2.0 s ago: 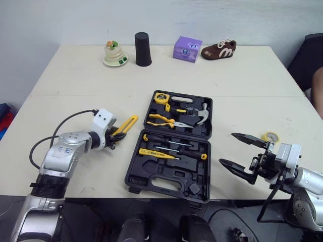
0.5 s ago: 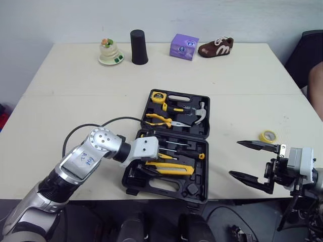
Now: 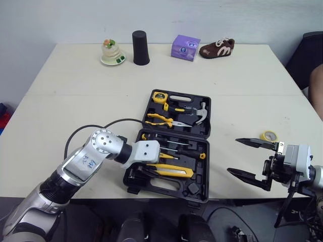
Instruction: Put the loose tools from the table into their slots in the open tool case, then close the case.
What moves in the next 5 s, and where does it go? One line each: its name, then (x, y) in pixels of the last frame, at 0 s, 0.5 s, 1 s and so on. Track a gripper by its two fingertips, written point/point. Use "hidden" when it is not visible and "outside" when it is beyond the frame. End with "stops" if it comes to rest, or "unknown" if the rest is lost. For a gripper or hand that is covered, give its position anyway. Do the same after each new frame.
yellow tape roll: (269, 137) (267, 137) (269, 137) (269, 137) (267, 138) (267, 139) (268, 139) (266, 137) (265, 135) (262, 134) (260, 133)
left gripper: (157, 168)/(159, 175) (156, 167)/(159, 173) (169, 143)/(166, 165) (171, 162)/(170, 171) (171, 169)/(170, 172) (160, 152)/(164, 160) (141, 125)/(152, 143) (129, 117)/(142, 137) (117, 110)/(132, 132) (137, 115)/(147, 142) (153, 124)/(160, 152)
right gripper: (235, 140)/(227, 169) (235, 141)/(227, 170) (236, 143)/(227, 171) (239, 149)/(230, 177) (240, 152)/(231, 179) (261, 148)/(247, 172) (290, 139)/(270, 158) (286, 132)/(270, 151) (283, 125)/(270, 144) (273, 127)/(266, 145) (266, 130)/(263, 148)

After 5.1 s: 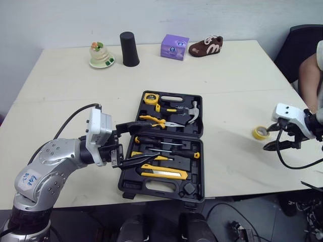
yellow tape roll: (260, 133) (259, 134) (233, 141) (194, 165) (188, 185) (192, 186) (192, 187) (190, 187) stops
left gripper: (152, 125)/(160, 153) (152, 125)/(160, 154) (152, 134)/(157, 165) (151, 150)/(152, 185) (148, 156)/(153, 190) (147, 156)/(152, 188) (146, 156)/(152, 188) (144, 156)/(151, 187) (138, 151)/(146, 181) (115, 130)/(126, 150) (123, 130)/(128, 137)
right gripper: (266, 130)/(263, 148) (258, 133)/(255, 145) (234, 142)/(234, 148) (196, 167)/(198, 174) (191, 187)/(194, 194) (193, 187)/(200, 197) (191, 187)/(202, 200) (189, 189)/(192, 192) (184, 184)/(186, 187) (195, 161)/(196, 164) (198, 147)/(198, 151)

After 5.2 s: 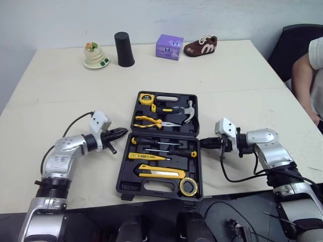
yellow utility knife: (160, 172) (161, 173) (164, 170) (164, 170) (164, 171) (164, 171) (163, 166) (162, 153) (159, 145) (159, 146) hidden
yellow tape roll: (189, 187) (190, 186) (195, 179) (195, 179) (195, 180) (195, 180) (194, 175) (191, 162) (187, 153) (186, 156) hidden
black tool case: (162, 148) (163, 148) (165, 146) (165, 146) (165, 146) (165, 146) (164, 139) (162, 122) (161, 114) (159, 129) (164, 139)
left gripper: (127, 130)/(128, 131) (130, 134)/(131, 136) (122, 131)/(126, 135) (102, 112)/(116, 121) (135, 118)/(133, 121) (136, 121)/(131, 124) (136, 116)/(130, 119) (134, 104)/(129, 107) (128, 99)/(128, 102) (109, 114)/(118, 122) (84, 124)/(98, 134)
right gripper: (199, 142)/(199, 145) (195, 137)/(196, 141) (197, 125)/(195, 131) (207, 105)/(200, 117) (185, 113)/(188, 116) (183, 114)/(188, 117) (185, 111)/(190, 114) (187, 102)/(191, 105) (193, 98)/(192, 102) (204, 108)/(199, 121) (217, 138)/(213, 154)

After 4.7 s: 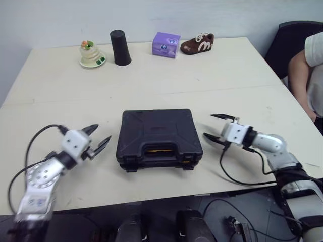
black tool case: (159, 139) (165, 139) (167, 139) (169, 137) (173, 133) (177, 133) (174, 133) (174, 135) (172, 136) (169, 137) (166, 137)
left gripper: (98, 125)/(112, 136) (86, 120)/(99, 128) (122, 104)/(124, 106) (136, 104)/(138, 106) (130, 118)/(131, 121) (127, 99)/(129, 101) (205, 110)/(205, 113) (206, 126)/(206, 129) (203, 128)/(203, 130) (200, 129)/(200, 131) (194, 133)/(194, 136)
right gripper: (210, 115)/(203, 133) (216, 152)/(213, 165) (199, 176)/(200, 179) (198, 164)/(198, 167) (206, 146)/(206, 149) (217, 147)/(216, 150) (212, 150)/(211, 152) (210, 146)/(209, 149) (208, 144)/(207, 146) (206, 141)/(205, 144) (200, 146)/(199, 149)

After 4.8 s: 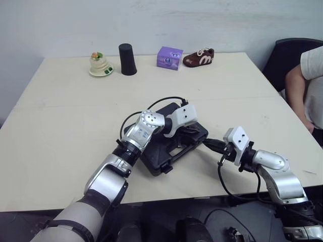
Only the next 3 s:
left gripper: (199, 131)/(199, 133) (187, 137)/(187, 140) (176, 144)/(175, 147) (167, 148)/(167, 151) (162, 150)/(162, 153) (160, 150)/(160, 153) (158, 151)/(158, 154)
right gripper: (203, 140)/(202, 142) (195, 155)/(195, 158) (186, 168)/(186, 171) (172, 169)/(172, 172) (165, 169)/(165, 172) (164, 167)/(164, 170) (165, 164)/(165, 168)

